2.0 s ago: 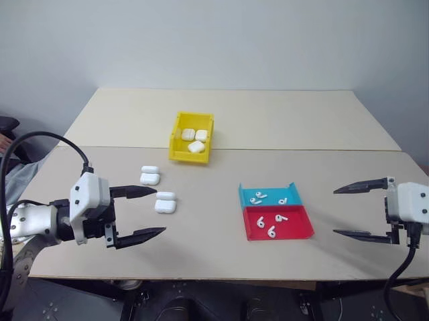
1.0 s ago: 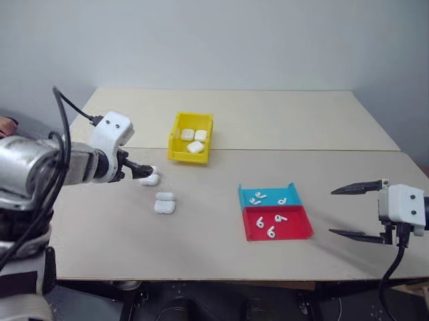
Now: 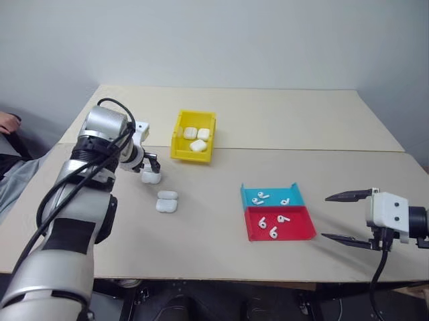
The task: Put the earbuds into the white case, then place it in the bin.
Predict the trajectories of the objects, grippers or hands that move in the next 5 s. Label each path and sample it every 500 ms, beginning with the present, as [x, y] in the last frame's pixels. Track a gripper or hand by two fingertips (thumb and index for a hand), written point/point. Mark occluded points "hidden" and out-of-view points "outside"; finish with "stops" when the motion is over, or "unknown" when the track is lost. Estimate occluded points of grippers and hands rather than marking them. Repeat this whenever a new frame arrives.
white earbud case: [150, 175] [150, 175] [150, 175] [150, 175] [163, 155] [186, 139] [195, 173] [204, 206] [207, 219] stops
left gripper: [139, 167]/[158, 171] [140, 172]/[161, 175] [141, 176]/[163, 179] [141, 178]/[162, 180] [155, 155]/[174, 163] [179, 132]/[198, 152] [192, 163]/[207, 186] [205, 193]/[215, 221] [211, 203]/[219, 234] stops
right gripper: [325, 200]/[321, 234] [325, 200]/[320, 233] [326, 200]/[320, 233] [326, 200]/[320, 233] [327, 195]/[321, 228] [318, 192]/[316, 223] [295, 205]/[300, 226] [272, 218]/[284, 230] [262, 224]/[278, 232] [261, 226]/[278, 234] [262, 227]/[278, 234]

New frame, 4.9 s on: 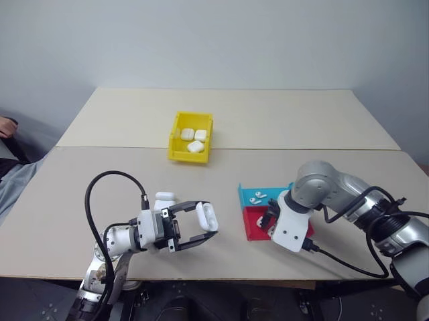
white earbud case: [206, 217] [206, 217] [207, 218] [207, 219] [216, 205] [228, 190] [235, 184] [236, 185] [234, 188] [232, 191] [219, 209]
white earbud: [271, 232] [271, 232] [271, 232] [271, 232] [276, 199] [279, 145] [263, 142] [239, 168] [238, 174] [236, 181] [222, 200]
left gripper: [210, 203]/[218, 231] [209, 203]/[217, 232] [210, 204]/[218, 233] [210, 204]/[218, 233] [221, 189]/[229, 222] [235, 174]/[243, 210] [244, 167]/[249, 205] [244, 167]/[251, 206] [242, 171]/[248, 209] [240, 175]/[245, 212] [225, 194]/[229, 228]
right gripper: [261, 227]/[278, 234] [265, 230]/[278, 235] [265, 231]/[277, 235] [268, 231]/[274, 234] [272, 194]/[276, 203] [275, 138]/[274, 152] [259, 133]/[256, 150] [235, 159]/[235, 175] [241, 161]/[241, 183] [246, 164]/[247, 191] [259, 167]/[261, 189]

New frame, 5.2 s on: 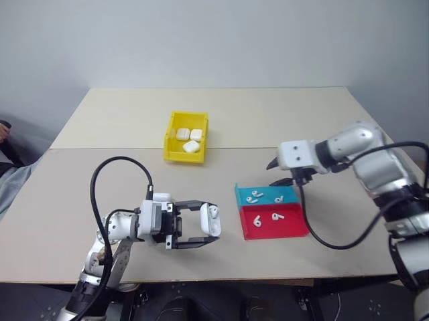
white earbud case: [210, 220] [208, 227] [208, 226] [209, 226] [209, 226] [209, 226] [210, 226] [219, 209] [240, 182] [256, 169] [255, 169]
white earbud: [214, 211] [210, 218] [210, 217] [212, 218] [212, 218] [212, 218] [212, 217] [221, 200] [243, 173] [259, 161] [258, 161]
white earbud: [257, 194] [257, 194] [257, 194] [257, 194] [257, 194] [257, 194] hidden [267, 169] [286, 140] [282, 152] [267, 167]
left gripper: [217, 205]/[220, 237] [213, 211]/[217, 244] [213, 211]/[218, 243] [214, 211]/[219, 243] [214, 211]/[219, 243] [215, 211]/[219, 243] [215, 211]/[220, 242] [224, 194]/[230, 227] [246, 167]/[252, 203] [262, 154]/[269, 192] [261, 154]/[269, 192]
right gripper: [266, 169]/[269, 185] [257, 182]/[261, 195] [254, 186]/[258, 197] [254, 188]/[258, 197] [254, 190]/[257, 197] [254, 191]/[257, 196] [254, 191]/[256, 196] [265, 166]/[265, 173] [285, 133]/[284, 143] [281, 142]/[281, 153] [267, 156]/[265, 167]
human hand: [2, 140]/[8, 133] [4, 138]/[11, 132] [3, 139]/[9, 132] [3, 139]/[9, 132] [3, 139]/[9, 132] [3, 138]/[10, 132] [3, 138]/[10, 132] [6, 136]/[14, 130] [9, 135]/[17, 128] stops

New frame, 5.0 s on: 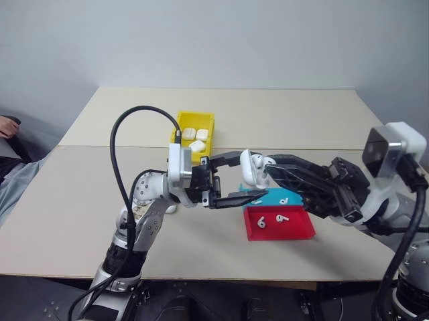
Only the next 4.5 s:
white earbud case: [255, 169] [255, 169] [254, 169] [253, 169] [265, 169] [271, 169] [268, 167] hidden hidden [192, 140]
white earbud: [267, 167] [265, 169] [263, 174] [259, 177] [269, 177] hidden hidden hidden hidden hidden
left gripper: [261, 154]/[269, 192] [261, 154]/[269, 192] [261, 154]/[268, 192] [259, 154]/[266, 191] [268, 156]/[276, 189] [273, 156]/[281, 188] [255, 144]/[265, 171] [195, 117]/[215, 124] [185, 127]/[211, 141] [200, 134]/[217, 154]
right gripper: [267, 156]/[265, 167] [264, 159]/[263, 171] [261, 166]/[259, 177] [265, 172]/[263, 184] [266, 148]/[265, 153] [251, 168]/[250, 171] [264, 160]/[264, 164] [273, 158]/[272, 161] [275, 169]/[274, 171] [286, 189]/[285, 191]

